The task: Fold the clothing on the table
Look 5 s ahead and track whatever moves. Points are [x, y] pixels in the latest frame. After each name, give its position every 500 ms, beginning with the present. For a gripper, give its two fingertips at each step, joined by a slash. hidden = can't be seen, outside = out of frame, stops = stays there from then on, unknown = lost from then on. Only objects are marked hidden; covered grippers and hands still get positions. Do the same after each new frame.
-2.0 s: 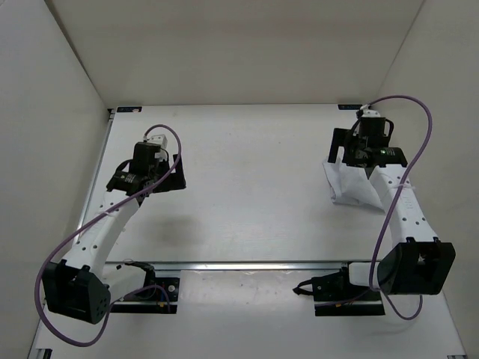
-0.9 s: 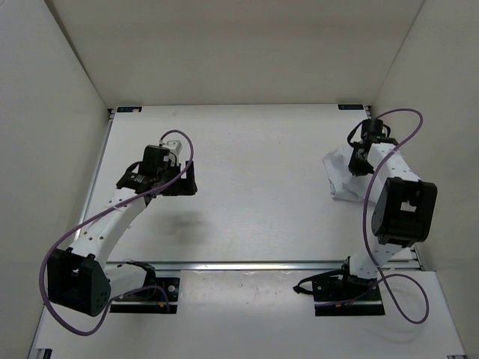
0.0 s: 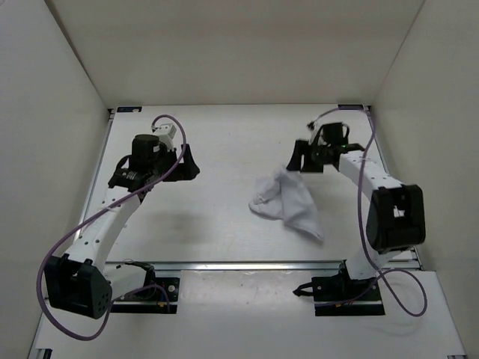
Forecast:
white cloth garment: [288, 203] [290, 209] [290, 209] [288, 207] [248, 161] [225, 179] [237, 216] [241, 219] [241, 219] [242, 221] [241, 215]
robot's left gripper: [177, 169]/[200, 168] [203, 194]/[223, 196] [205, 196]/[225, 197] [203, 194]/[222, 194] [195, 184]/[215, 183] [185, 174]/[206, 173] [190, 208]/[212, 206] [211, 187]/[229, 190] [231, 176]/[245, 183] [243, 191]/[251, 197] [246, 189]/[247, 189]
robot's right gripper: [287, 170]/[297, 171] [290, 177]/[306, 177] [297, 209]/[311, 207] [301, 203]/[301, 203] [238, 98]/[238, 98] [278, 187]/[278, 187] [289, 218]/[289, 218] [293, 218]/[300, 219] [295, 214]/[303, 216] stops

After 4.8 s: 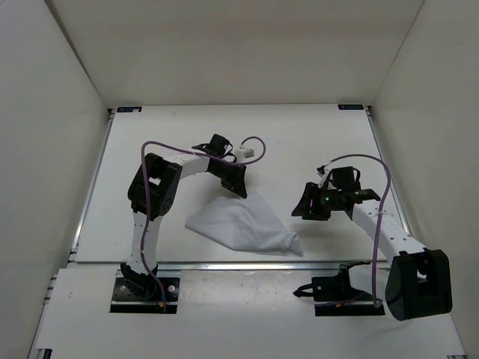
white cloth garment: [243, 224] [238, 204] [237, 196] [239, 199] [240, 201] [242, 202] [252, 159] [262, 98] [260, 171] [267, 127] [260, 160]
robot's left gripper: [245, 196]/[246, 196] [230, 173]/[231, 173] [228, 178]/[229, 178] [224, 172]/[225, 172] [226, 174]/[226, 174] [225, 176]/[226, 176] [225, 160]/[226, 160] [215, 84]/[216, 84] [215, 205]/[216, 206] [220, 106]/[221, 106] [216, 148]/[217, 148]
robot's right gripper: [293, 214]/[300, 217] [290, 208]/[300, 211] [292, 186]/[303, 191] [286, 184]/[298, 189] [283, 187]/[294, 193] [284, 180]/[289, 182] [286, 148]/[286, 149] [307, 95]/[308, 94] [297, 201]/[297, 201] [306, 99]/[306, 99] [301, 153]/[301, 153]

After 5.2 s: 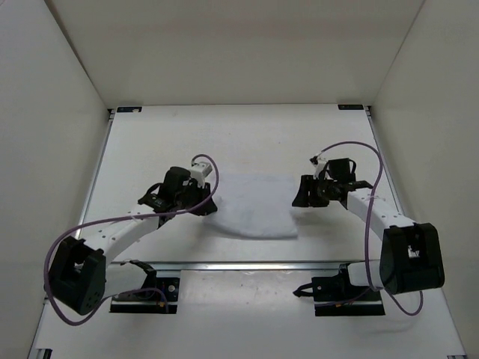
white cloth garment: [253, 206] [249, 214] [249, 214] [249, 214] [249, 214] [249, 214] [249, 211] [255, 179] [262, 147] [255, 189] [245, 217]
robot's left gripper: [213, 206]/[217, 207] [200, 203]/[219, 207] [206, 215]/[218, 216] [207, 215]/[217, 217] [202, 215]/[215, 216] [205, 215]/[216, 216] [211, 214]/[214, 214] [216, 183]/[217, 183] [215, 78]/[216, 78] [219, 199]/[220, 199] [203, 204]/[204, 204]
robot's right gripper: [293, 204]/[301, 203] [283, 212]/[295, 211] [278, 224]/[288, 224] [277, 226]/[285, 226] [280, 224]/[282, 224] [281, 223]/[282, 223] [282, 223]/[282, 223] [287, 182]/[287, 182] [317, 81]/[317, 81] [298, 202]/[298, 202] [286, 206]/[286, 206]

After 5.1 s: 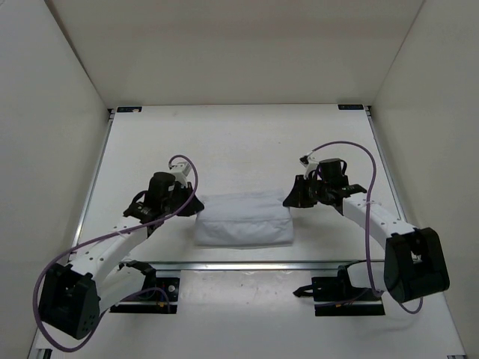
white cloth garment: [244, 219] [242, 218] [242, 214] [241, 209] [241, 205] [241, 203] [243, 200] [246, 194] [249, 187] [249, 183] [249, 183]
robot's left gripper: [202, 205]/[203, 205] [199, 204]/[199, 204] [199, 203]/[200, 203] [200, 193]/[201, 193] [200, 186]/[201, 186] [187, 172]/[206, 170] [212, 185]/[212, 185] [204, 201]/[204, 201] [210, 185]/[210, 185] [201, 170]/[218, 168] [203, 185]/[203, 185]
robot's right gripper: [284, 204]/[284, 204] [280, 200]/[280, 200] [279, 197]/[279, 197] [279, 186]/[279, 186] [277, 183]/[277, 183] [278, 174]/[289, 175] [267, 180]/[267, 180] [268, 198]/[268, 198] [275, 181]/[275, 181] [290, 159]/[299, 160] [286, 194]/[303, 196]

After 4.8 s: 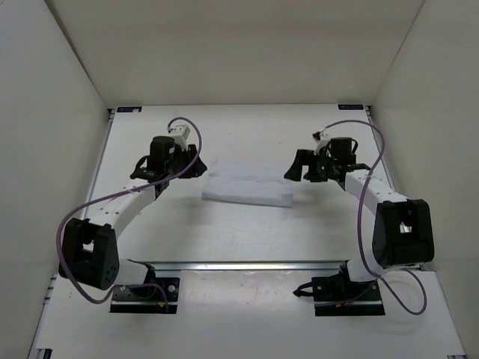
white cloth garment: [249, 183] [249, 183] [248, 183] [245, 183] [258, 179] [268, 177] [268, 179] [266, 182] [263, 184] stops
robot's left gripper: [197, 167]/[207, 167] [206, 185]/[206, 185] [211, 179]/[211, 179] [210, 185]/[210, 185] [224, 181]/[224, 181] [253, 191]/[253, 191] [258, 191]/[258, 191] [254, 190]/[254, 190] [253, 191]/[253, 191] [245, 188]/[245, 188] [231, 173]/[233, 173]
robot's right gripper: [285, 176]/[302, 177] [284, 192]/[299, 195] [280, 187]/[290, 189] [281, 188]/[281, 188] [291, 184]/[291, 184] [280, 163]/[280, 163] [259, 171]/[259, 171] [255, 183]/[255, 183] [247, 186]/[250, 186] [255, 166]/[260, 167] [261, 187]/[261, 187]

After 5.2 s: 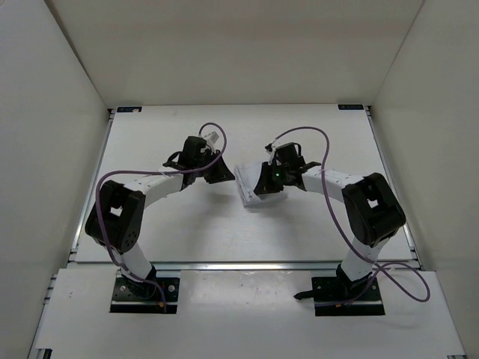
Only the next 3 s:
white cloth garment: [260, 186] [258, 188] [258, 187] [254, 186] [248, 185] stops
robot's left gripper: [233, 178]/[235, 178] [236, 185]/[237, 184] [248, 178]/[248, 178] [241, 187]/[241, 187] [226, 181]/[244, 181] [192, 169]/[216, 170] [180, 190]/[205, 190]
robot's right gripper: [254, 193]/[254, 193] [246, 196]/[246, 196] [274, 173]/[274, 173] [271, 189]/[271, 189] [275, 173]/[286, 174] [300, 174]/[323, 176] [302, 193]/[325, 195]

